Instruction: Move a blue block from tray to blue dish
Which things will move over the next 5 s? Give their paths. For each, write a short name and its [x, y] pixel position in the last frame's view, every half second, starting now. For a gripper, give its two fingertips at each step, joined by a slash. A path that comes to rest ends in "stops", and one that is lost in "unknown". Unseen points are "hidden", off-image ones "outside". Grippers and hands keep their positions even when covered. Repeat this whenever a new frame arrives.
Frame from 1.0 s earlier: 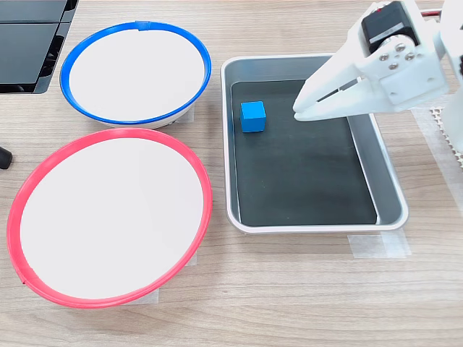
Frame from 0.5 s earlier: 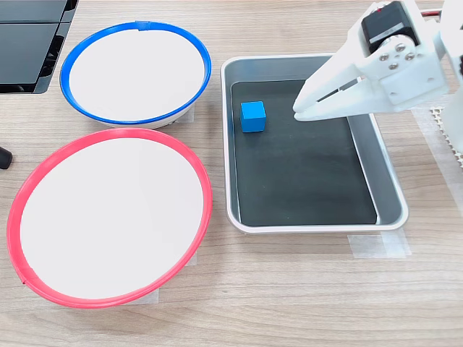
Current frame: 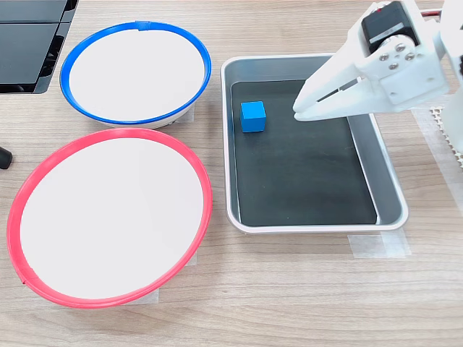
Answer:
blue block: [253, 117] [253, 117] [253, 117] [253, 117] [237, 99] [195, 53] [163, 52] [137, 82] [132, 87] stops
white robot gripper: [294, 109]/[296, 118] [299, 116]/[301, 124] [274, 87]/[292, 91] [236, 103]/[272, 102] [220, 96]/[256, 95] [181, 50]/[214, 57] [172, 35]/[196, 44] [184, 41]/[194, 48] [220, 59]/[225, 67] [261, 81]/[264, 90] [294, 99]/[295, 108]

